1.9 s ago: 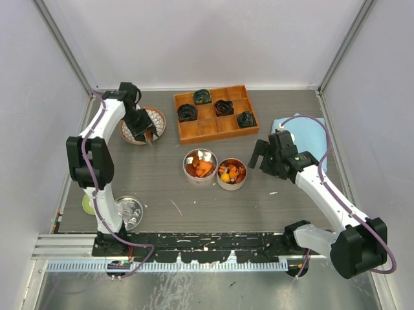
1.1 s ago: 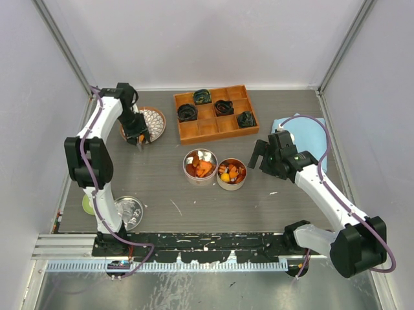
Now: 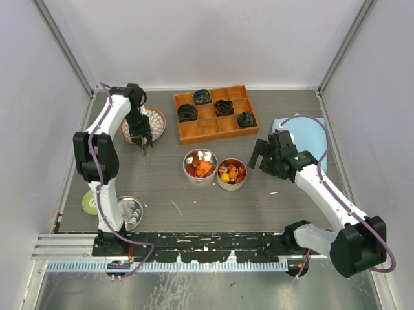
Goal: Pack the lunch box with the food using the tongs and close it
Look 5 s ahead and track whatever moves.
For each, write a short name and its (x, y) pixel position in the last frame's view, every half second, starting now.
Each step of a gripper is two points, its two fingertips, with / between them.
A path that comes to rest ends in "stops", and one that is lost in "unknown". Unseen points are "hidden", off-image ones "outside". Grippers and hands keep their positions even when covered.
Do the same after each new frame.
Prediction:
metal tongs: (143, 136) (143, 129) (165, 145) (182, 172) (184, 173) (174, 164) (151, 140) (135, 127) (136, 125) (137, 126) (139, 130)
brown fried food piece: hidden hidden (175, 136) (195, 162) (197, 165) (199, 171) stops
robot's left gripper: (145, 148)/(151, 146) (146, 143)/(152, 141) (166, 153)/(172, 153) (178, 176)/(184, 178) (178, 180)/(187, 183) (178, 175)/(186, 177) (146, 146)/(154, 145) (137, 135)/(144, 132) (138, 131)/(145, 127) (139, 132)/(145, 129) (142, 138)/(146, 136)

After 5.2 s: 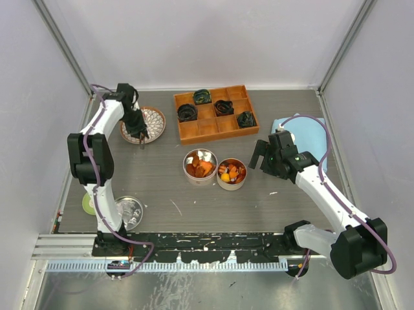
metal tongs: (140, 132) (147, 132) (160, 146) (148, 140) (139, 130) stops
robot's left gripper: (144, 139)/(148, 137) (147, 138)/(150, 136) (165, 157)/(169, 157) (142, 140)/(148, 139) (140, 142)/(146, 140) (135, 139)/(143, 137) (137, 140)/(144, 138) (136, 141)/(143, 139) (135, 138)/(142, 136) (134, 140)/(141, 138) (137, 143)/(141, 142)

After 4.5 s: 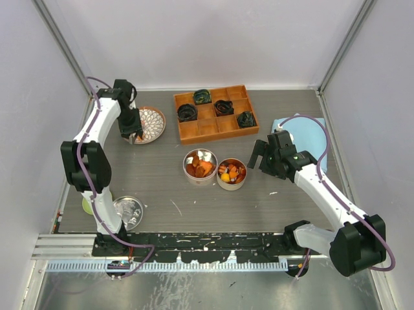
metal tongs: (135, 129) (137, 129) (139, 131) (140, 139) (131, 132) (132, 131) (134, 135) (137, 134) (133, 131) stops
robot's left gripper: (134, 140)/(141, 138) (137, 143)/(141, 142) (142, 138)/(146, 137) (139, 149)/(145, 147) (129, 140)/(137, 138) (130, 142)/(138, 140) (133, 147)/(139, 145) (138, 143)/(142, 141) (134, 140)/(141, 136) (128, 142)/(136, 138) (129, 140)/(138, 136)

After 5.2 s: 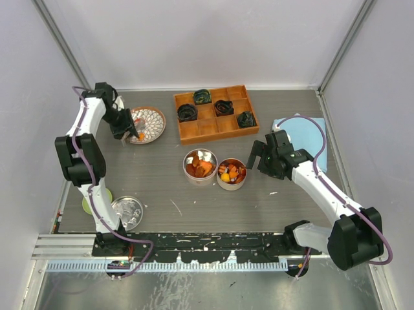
metal tongs: (133, 130) (134, 135) (134, 133) (134, 131) (131, 127) (129, 125) (129, 122) (129, 124) (132, 126) (134, 127) (135, 128)
red and white shrimp: (139, 123) (139, 122) (139, 122) (138, 121) (137, 119) (136, 117) (136, 117) (137, 117) (137, 115) (137, 114) hidden
robot's left gripper: (130, 140)/(138, 137) (133, 144)/(139, 141) (137, 141)/(140, 139) (135, 141)/(141, 137) (130, 139)/(138, 136) (128, 136)/(136, 132) (125, 127)/(134, 123) (128, 133)/(136, 128) (133, 131)/(139, 124) (140, 133)/(144, 128) (143, 133)/(146, 129)

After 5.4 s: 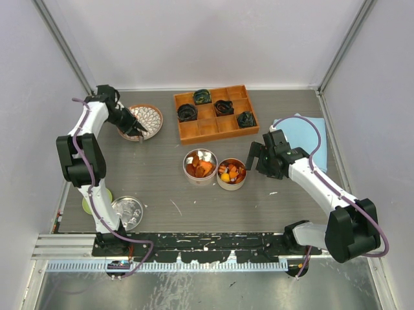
metal tongs: (135, 128) (132, 126) (128, 126) (127, 126) (134, 136) (158, 176) (166, 191) (163, 193) (162, 192) (164, 191) (164, 185)
robot's left gripper: (143, 134)/(146, 131) (137, 134)/(142, 131) (130, 137)/(136, 134) (130, 138)/(136, 135) (134, 139)/(139, 136) (160, 191)/(167, 187) (162, 202)/(172, 198) (152, 199)/(170, 193) (149, 205)/(170, 201) (156, 202)/(174, 200) (156, 201)/(174, 196)

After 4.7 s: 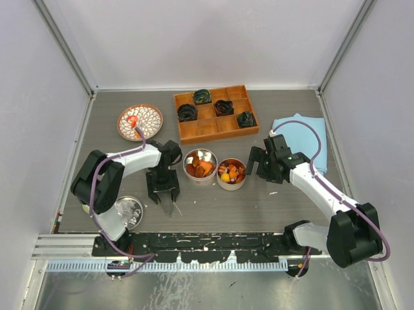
metal tongs: (166, 190) (164, 182) (162, 174) (152, 155) (135, 131) (130, 124) (129, 124) (129, 127) (131, 128) (132, 128) (144, 127)
red and white shrimp: (132, 121) (132, 121) (132, 121) (132, 121) (132, 121) hidden hidden hidden (137, 118) (141, 119) (157, 116)
robot's left gripper: (157, 202)/(173, 199) (156, 199)/(173, 193) (159, 196)/(171, 193) (149, 160)/(160, 155) (128, 137)/(138, 132) (126, 133)/(134, 130) (125, 134)/(133, 132) (127, 135)/(133, 134) (129, 135)/(134, 134) (132, 135)/(136, 134) (149, 136)/(153, 135)

